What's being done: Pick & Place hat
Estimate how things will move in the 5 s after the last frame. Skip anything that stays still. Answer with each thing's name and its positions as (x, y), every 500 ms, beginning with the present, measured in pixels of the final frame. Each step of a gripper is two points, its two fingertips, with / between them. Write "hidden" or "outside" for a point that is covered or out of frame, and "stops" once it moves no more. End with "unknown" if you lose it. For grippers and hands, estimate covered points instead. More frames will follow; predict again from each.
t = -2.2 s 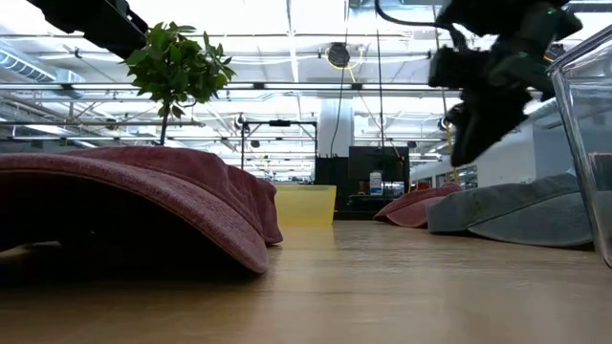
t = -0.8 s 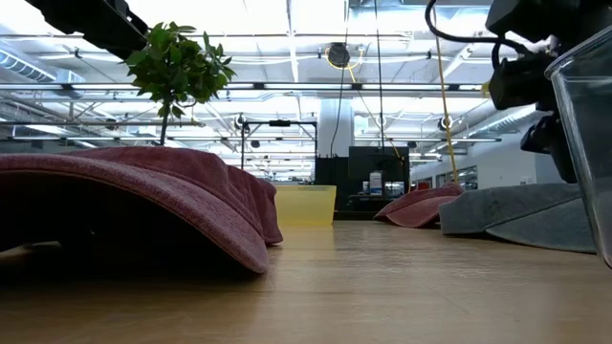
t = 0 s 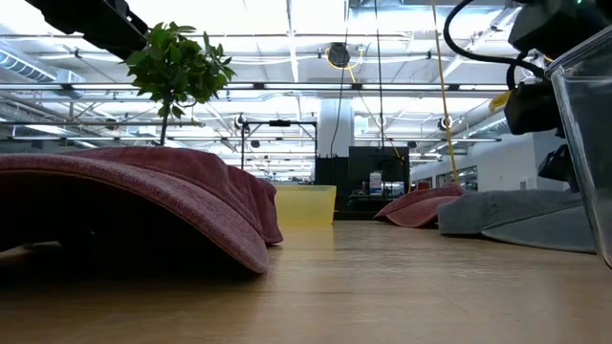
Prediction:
washed gray baseball cap: (535, 220) (526, 212) (453, 154) (367, 122) (318, 126) (312, 138) (314, 174) (317, 205) stops
robot's left gripper: (145, 47)/(140, 44) (145, 47)/(140, 44) (153, 39)/(149, 35) (161, 26)/(156, 23) (161, 26)/(156, 23) (171, 24)/(167, 22) (172, 23)/(169, 21) (182, 31)/(179, 29) (243, 101)/(242, 99) (294, 159)/(296, 158) (302, 185)/(303, 187)
robot's right gripper: (610, 192)/(591, 206) (579, 180)/(574, 184) (489, 102)/(487, 105) (370, 94)/(369, 96) (318, 104)/(318, 105) (320, 110)/(320, 111) (317, 158)/(317, 159) (302, 151)/(303, 157) (335, 107)/(333, 118) (382, 64)/(380, 73) (391, 61)/(389, 69)

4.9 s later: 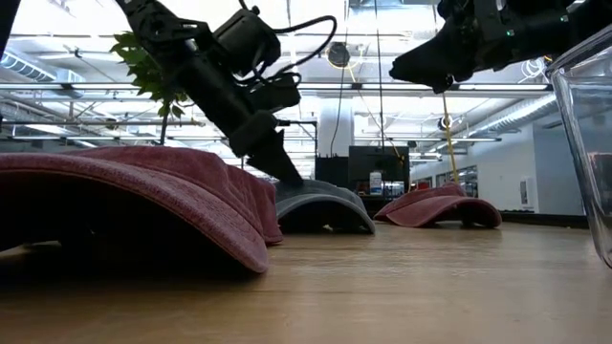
washed gray baseball cap: (317, 206) (317, 207) (306, 193) (290, 154) (278, 123) (271, 150) (269, 184) (266, 194) (266, 197) hidden hidden
robot's left gripper: (302, 183)/(303, 186) (297, 193)/(297, 195) (297, 193)/(297, 193) (281, 104)/(281, 104) (270, 111)/(270, 111) (265, 133)/(265, 133) (270, 173)/(269, 174) (267, 173)/(266, 176) (265, 175)/(263, 178) (254, 181)/(253, 185) (264, 141)/(265, 144)
robot's right gripper: (391, 63)/(389, 71) (391, 62)/(389, 70) (391, 71)/(390, 78) (391, 73)/(391, 79) (390, 71)/(390, 77) (389, 68)/(389, 73) (387, 75)/(387, 77) (386, 81)/(388, 82) (383, 72)/(387, 74) (384, 79)/(387, 81) (389, 99)/(392, 102)

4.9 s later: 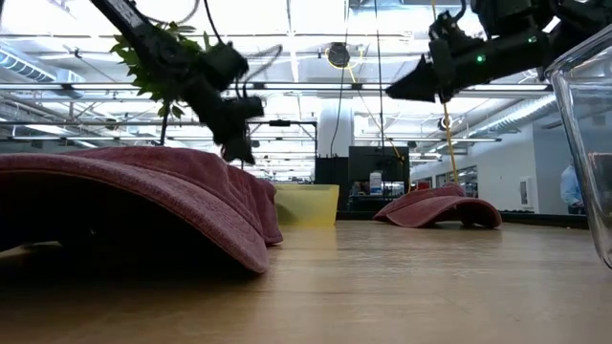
faded red baseball cap: (438, 207) (438, 207) (438, 207) (438, 207) (438, 207) (438, 207) (438, 208) (441, 208) (440, 207) (403, 164) (395, 157)
robot's left gripper: (258, 155)/(259, 159) (249, 92)/(247, 91) (199, 107)/(196, 105) (198, 109)/(196, 107) (205, 103)/(203, 101) (214, 96)/(211, 95) stops
robot's right gripper: (387, 90)/(390, 94) (389, 97)/(391, 101) (373, 57)/(373, 64) (364, 117)/(364, 118) (417, 138)/(418, 139) (433, 175)/(433, 175) (439, 186)/(439, 185) (443, 190)/(443, 190) (440, 186)/(440, 186) (409, 143)/(409, 143) (399, 132)/(399, 131)

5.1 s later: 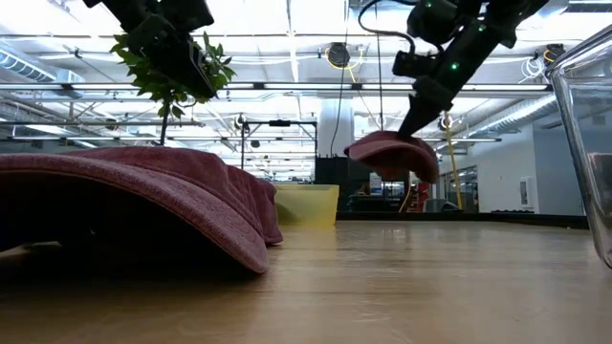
faded red baseball cap: (393, 156) (377, 161) (347, 177) (318, 194) (301, 204) stops
robot's left gripper: (214, 97)/(212, 96) (214, 97)/(212, 96) (214, 97)/(212, 96) (211, 100)/(208, 99) (200, 110)/(199, 110) (165, 134)/(165, 134) (147, 167)/(148, 170) (119, 187)/(120, 189) (128, 171)/(127, 170) (115, 180)/(111, 179) (99, 201)/(94, 201)
robot's right gripper: (400, 135)/(400, 135) (384, 130)/(384, 130) (339, 140)/(339, 141) (299, 171)/(299, 171) (294, 173)/(296, 175) (304, 110)/(306, 117) (331, 82)/(332, 84) (320, 62)/(323, 65) (322, 68)/(325, 69) (327, 82)/(330, 84) (328, 84)/(331, 85)

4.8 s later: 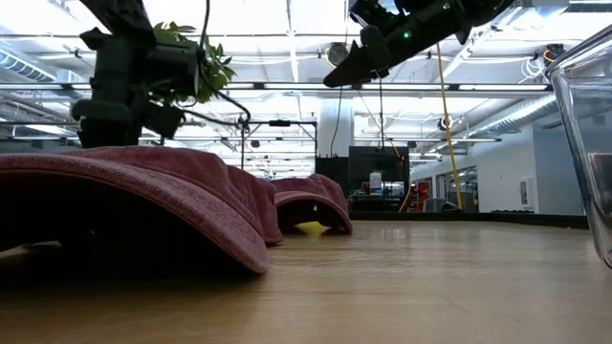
blue-gray baseball cap: hidden hidden hidden (170, 156) (246, 114) (274, 150) (275, 169) (276, 178) stops
robot's left gripper: (102, 193)/(97, 192) (103, 201)/(99, 202) (103, 199)/(102, 199) (160, 137)/(160, 137) (245, 106)/(245, 106) (277, 147)/(277, 147) (274, 159)/(274, 159) (271, 159)/(273, 160) (265, 159)/(264, 162) (268, 161)/(264, 164) (272, 156)/(265, 164)
robot's right gripper: (328, 83)/(330, 85) (328, 83)/(330, 85) (328, 83)/(330, 85) (328, 83)/(330, 85) (335, 78)/(336, 82) (351, 80)/(351, 88) (355, 81)/(355, 88) (355, 81)/(355, 88) (357, 83)/(356, 89) stops

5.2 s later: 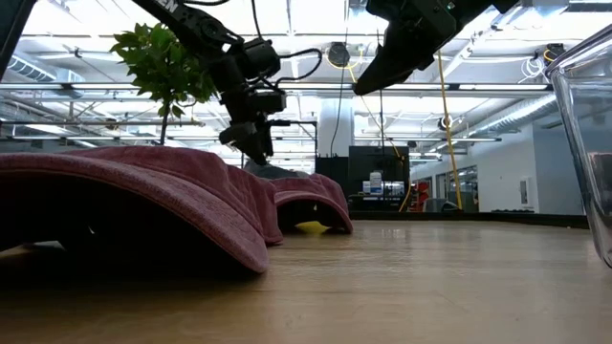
robot's left gripper: (273, 156)/(266, 165) (269, 171)/(265, 176) (256, 166)/(255, 167) (259, 161)/(259, 163) (256, 176)/(254, 180) (262, 174)/(260, 183) (262, 157)/(259, 168) (261, 114)/(263, 114) (245, 118)/(246, 117) (229, 91)/(229, 89) (224, 74)/(223, 72)
robot's right gripper: (359, 86)/(358, 92) (359, 86)/(358, 92) (359, 86)/(358, 92) (360, 97)/(359, 102) (358, 89)/(358, 93) (358, 88)/(357, 93) (358, 88)/(357, 93) (352, 90)/(351, 94) (318, 112)/(320, 116) (293, 158)/(296, 158) (293, 183)/(295, 183)

